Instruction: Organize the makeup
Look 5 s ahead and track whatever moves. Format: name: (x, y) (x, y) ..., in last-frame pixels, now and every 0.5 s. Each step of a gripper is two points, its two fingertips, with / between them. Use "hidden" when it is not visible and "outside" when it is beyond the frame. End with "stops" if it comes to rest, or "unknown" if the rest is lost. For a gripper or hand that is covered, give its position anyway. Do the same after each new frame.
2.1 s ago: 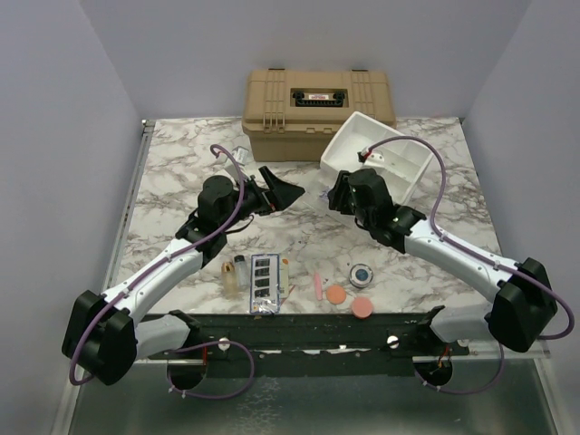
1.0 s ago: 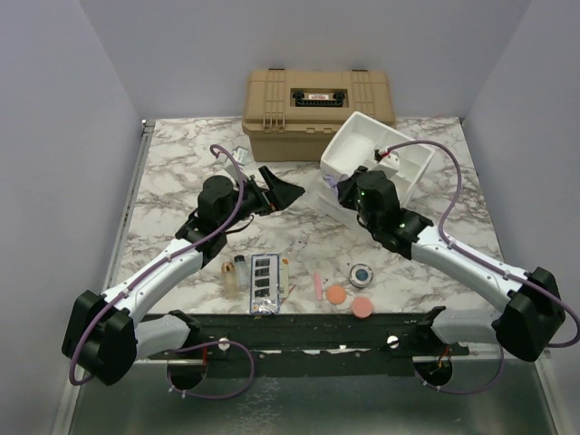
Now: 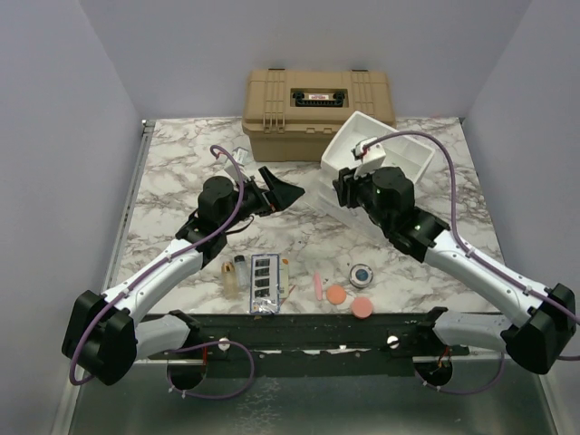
robot's left gripper: (285, 194)/(303, 189) (286, 195)/(304, 190) (286, 196)/(304, 191) (286, 196)/(304, 191) (285, 197)/(304, 192) (286, 197)/(304, 192) (286, 197)/(304, 192) (269, 197)/(290, 190) (216, 209)/(238, 195) (209, 213)/(233, 198) (207, 213)/(232, 198)
robot's right gripper: (334, 180)/(348, 175) (342, 192)/(356, 192) (346, 187)/(358, 187) (347, 186)/(349, 186) (345, 187)/(345, 187) (348, 190)/(351, 186) (342, 184)/(353, 171) (317, 204)/(329, 194) (300, 275)/(315, 266) (309, 286)/(323, 281) (312, 285)/(321, 282)

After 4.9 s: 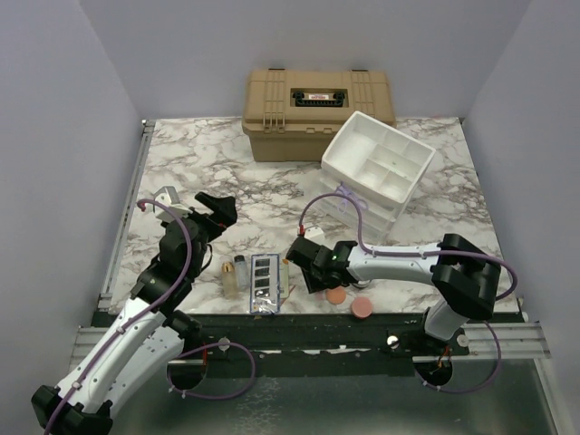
pink cosmetic stick: (318, 285) (312, 278) (307, 271) hidden hidden hidden hidden hidden (344, 215) stops
robot's right gripper: (311, 286)/(321, 282) (313, 284)/(319, 281) (300, 268)/(304, 266) (321, 202)/(325, 200) (347, 191)/(351, 189) (353, 201)/(358, 196) (351, 198)/(359, 191) (320, 223)/(329, 211) (312, 283)/(310, 268) (307, 290)/(302, 276) (299, 293)/(294, 282)

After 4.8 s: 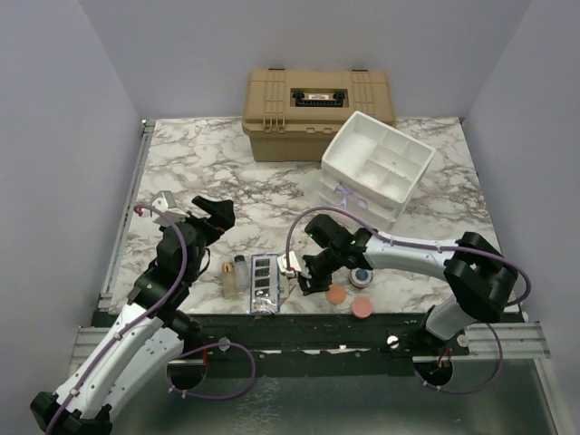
thin pink makeup brush: (285, 298) (285, 298) (285, 298) (287, 299) (288, 297) (294, 295) (305, 295) (311, 295) stops
robot's left gripper: (206, 217)/(230, 201) (198, 219)/(221, 202) (196, 220)/(219, 202) (196, 220)/(219, 203) (195, 221)/(218, 203) (196, 221)/(220, 204) (196, 221)/(220, 204) (196, 221)/(219, 203) (197, 221)/(219, 203) (195, 221)/(216, 203) (189, 221)/(209, 202)
robot's right gripper: (303, 295)/(298, 282) (293, 293)/(288, 283) (291, 292)/(287, 285) (295, 296)/(293, 290) (291, 294)/(291, 293) (293, 291)/(293, 291) (310, 295)/(310, 295) (327, 295)/(327, 295) (319, 288)/(322, 283) (303, 286)/(305, 280) (303, 292)/(304, 286)

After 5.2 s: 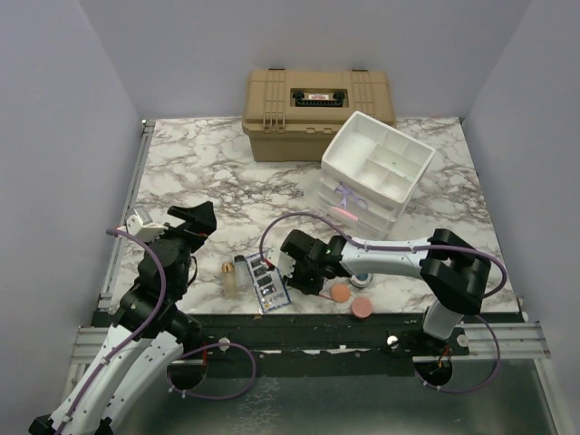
thin pink makeup brush: (314, 293) (314, 292) (313, 292) hidden hidden hidden hidden hidden hidden (354, 213) (355, 214)
robot's left gripper: (189, 221)/(209, 202) (189, 221)/(209, 202) (189, 222)/(209, 203) (189, 222)/(209, 203) (190, 222)/(210, 202) (203, 221)/(227, 204) (211, 216)/(235, 201) (229, 206)/(252, 196) (241, 204)/(264, 197) (246, 205)/(268, 199) (255, 205)/(276, 199)
robot's right gripper: (304, 293)/(305, 287) (302, 287)/(303, 287) (301, 289)/(301, 289) (300, 293)/(300, 293) (291, 262)/(291, 262) (302, 207)/(302, 207) (322, 191)/(322, 190) (349, 185)/(349, 185) (350, 199)/(350, 198) (350, 203)/(353, 200) (350, 190)/(362, 177)

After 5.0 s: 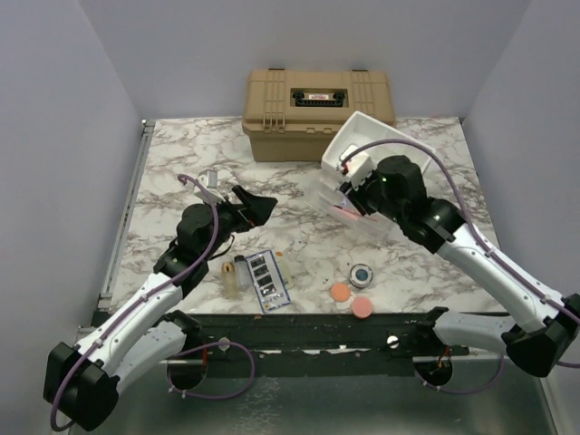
pink cosmetic stick: (344, 215) (344, 215) (344, 215) (344, 215) (349, 210) (353, 205) (358, 199) hidden hidden hidden hidden
thin pink makeup brush: (355, 214) (355, 214) (355, 214) (355, 214) (359, 209) (362, 205) (366, 200) hidden hidden hidden hidden
clear plastic drawer: (354, 202) (354, 202) (354, 202) (354, 202) (359, 197) (364, 192) (370, 187) (372, 185) (375, 182) stops
robot's left gripper: (254, 205)/(275, 199) (281, 211)/(298, 210) (312, 226)/(328, 230) (330, 225)/(345, 230) (341, 223)/(350, 227) (350, 215)/(355, 217) (357, 204)/(361, 206) (361, 202)/(365, 202) (357, 202)/(362, 202) (353, 206)/(360, 206) (349, 202)/(359, 203)
robot's right gripper: (350, 192)/(360, 181) (388, 147)/(422, 145) (422, 116)/(456, 123) (396, 121)/(425, 125) (384, 134)/(410, 137) (386, 136)/(412, 139) (387, 140)/(413, 145) (390, 139)/(417, 146) (391, 139)/(417, 146) (396, 119)/(424, 126) (392, 138)/(419, 143)

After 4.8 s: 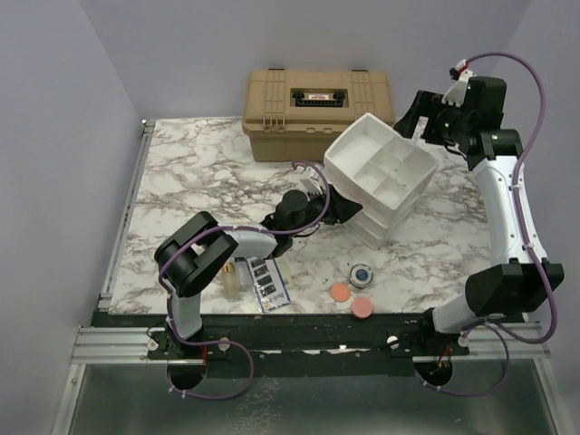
robot's left gripper: (351, 204)/(360, 204) (354, 197)/(363, 197) (355, 197)/(364, 198) (354, 196)/(364, 198) (350, 201)/(356, 200) (349, 185)/(355, 183) (344, 196)/(351, 193) (334, 205)/(343, 202) (334, 208)/(344, 204) (341, 207)/(348, 202) (338, 218)/(345, 212)
robot's right gripper: (395, 126)/(423, 131) (389, 139)/(415, 143) (388, 139)/(415, 143) (395, 127)/(425, 132) (389, 141)/(417, 147) (388, 140)/(415, 147) (391, 138)/(420, 143) (387, 133)/(412, 135) (374, 147)/(394, 148) (369, 156)/(390, 157) (370, 155)/(392, 157)

